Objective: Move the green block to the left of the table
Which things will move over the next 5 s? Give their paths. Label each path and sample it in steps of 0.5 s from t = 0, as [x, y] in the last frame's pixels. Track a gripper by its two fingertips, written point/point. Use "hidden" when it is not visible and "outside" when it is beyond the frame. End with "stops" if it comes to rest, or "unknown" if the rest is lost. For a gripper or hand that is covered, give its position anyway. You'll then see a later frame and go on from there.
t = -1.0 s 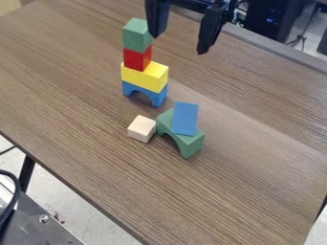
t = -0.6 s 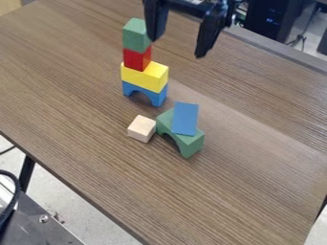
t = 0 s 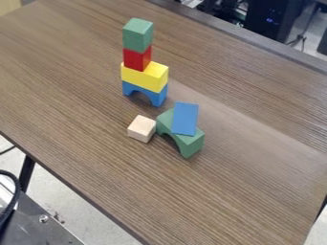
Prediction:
green cube: [137, 35] [137, 35] [137, 35] [137, 35] [137, 35] [134, 36] [134, 25] [113, 17] [72, 32] [45, 47] [45, 60]
robot gripper: outside outside [106, 13]/[151, 19] [113, 19]/[157, 25] [118, 29]/[159, 35] [119, 28]/[150, 34] [120, 16]/[149, 23] [97, 8]/[128, 13] [55, 26]/[89, 26] [27, 43]/[61, 40] [29, 56]/[60, 54]

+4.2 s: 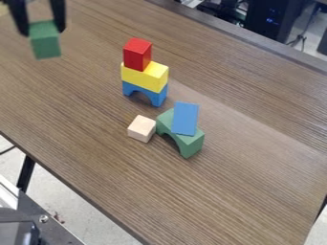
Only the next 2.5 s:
green cube: [44, 39] [45, 52] [45, 65] [46, 77] [43, 83] [40, 86]
robot gripper: [26, 36]/[61, 32] [28, 48]/[60, 46] [29, 61]/[60, 60] [31, 73]/[60, 73] [29, 60]/[66, 62] [26, 45]/[72, 48]

